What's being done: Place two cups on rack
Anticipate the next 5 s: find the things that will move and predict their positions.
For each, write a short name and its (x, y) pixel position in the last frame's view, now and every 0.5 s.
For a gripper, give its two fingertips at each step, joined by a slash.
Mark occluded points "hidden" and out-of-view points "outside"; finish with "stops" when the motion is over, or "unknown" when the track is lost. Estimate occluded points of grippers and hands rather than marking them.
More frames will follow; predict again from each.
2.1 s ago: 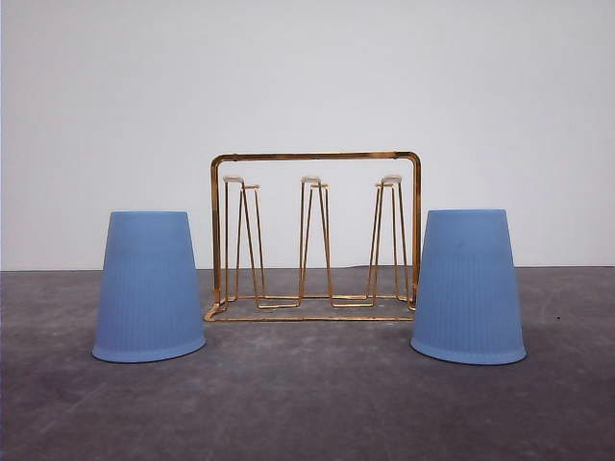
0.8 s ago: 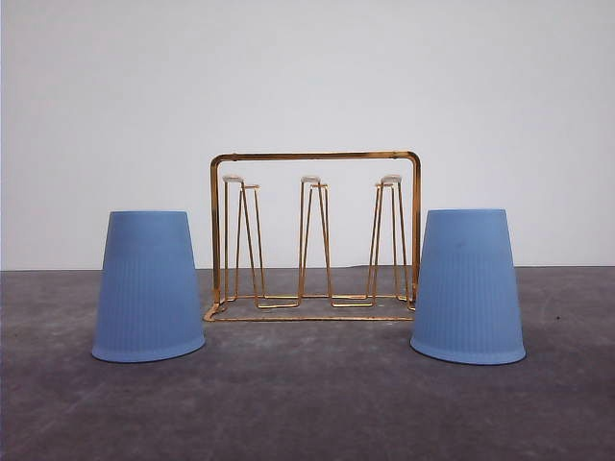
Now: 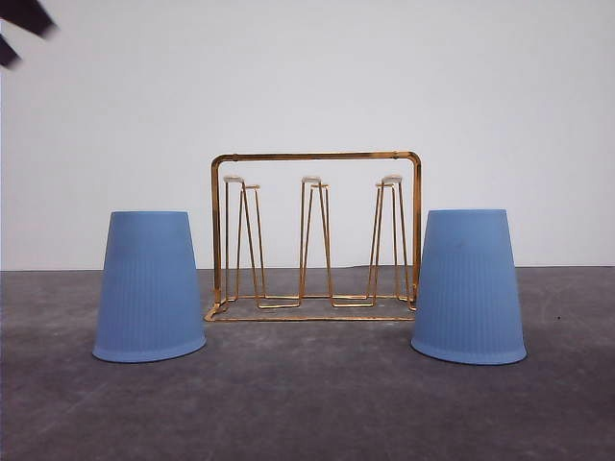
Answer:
blue ribbed cup: (149, 286) (149, 286) (149, 286) (153, 185) (203, 94) (232, 183) (234, 224) stops
blue ribbed cup: (468, 286) (468, 286) (468, 286) (468, 286) (468, 286) (468, 286) (468, 286) (468, 286) (468, 286) (470, 286) (462, 197)
robot's left gripper: (23, 45)/(45, 21) (165, 184)/(201, 174) (175, 280)/(195, 278) (165, 175)/(184, 168) (215, 66)/(235, 56) (243, 202)/(264, 198) (211, 201)/(251, 190) (145, 144)/(190, 120) outside/(62, 155) (6, 166)/(69, 125) (15, 158)/(76, 118)
robot's right gripper: outside outside outside outside outside outside outside outside (502, 131)/(554, 159) (420, 244)/(464, 255) (444, 211)/(470, 221)

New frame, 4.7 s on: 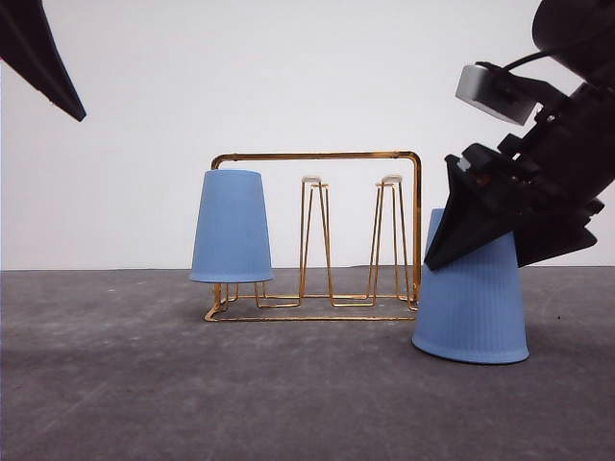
blue ribbed cup: (471, 286) (456, 138) (414, 120) (398, 191) (396, 226) stops
robot's left gripper: (15, 159)/(76, 118) (11, 158)/(73, 120) (14, 155)/(75, 117) (21, 146)/(81, 109) (14, 152)/(75, 117) (13, 157)/(70, 124) (30, 148)/(57, 131) (46, 137)/(46, 137) outside outside outside
robot's right gripper: (436, 267)/(462, 273) (428, 124)/(454, 135) (386, 73)/(409, 83) (359, 214)/(398, 222) (387, 123)/(435, 143) (471, 124)/(519, 146) (523, 175)/(546, 187) (532, 179)/(535, 181) stops

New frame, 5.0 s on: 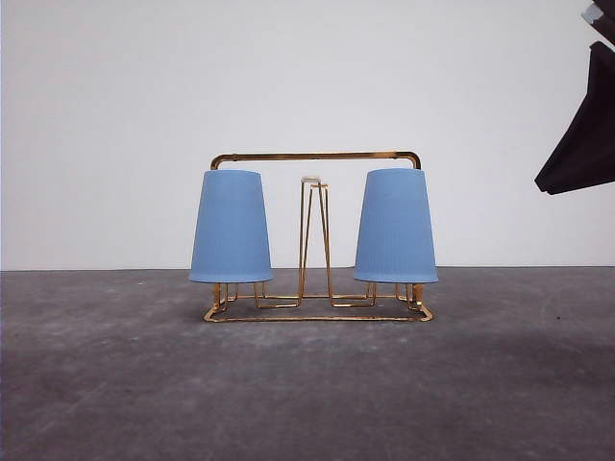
robot's right gripper: (530, 177)/(534, 179) (562, 145)/(566, 146) outside outside stops

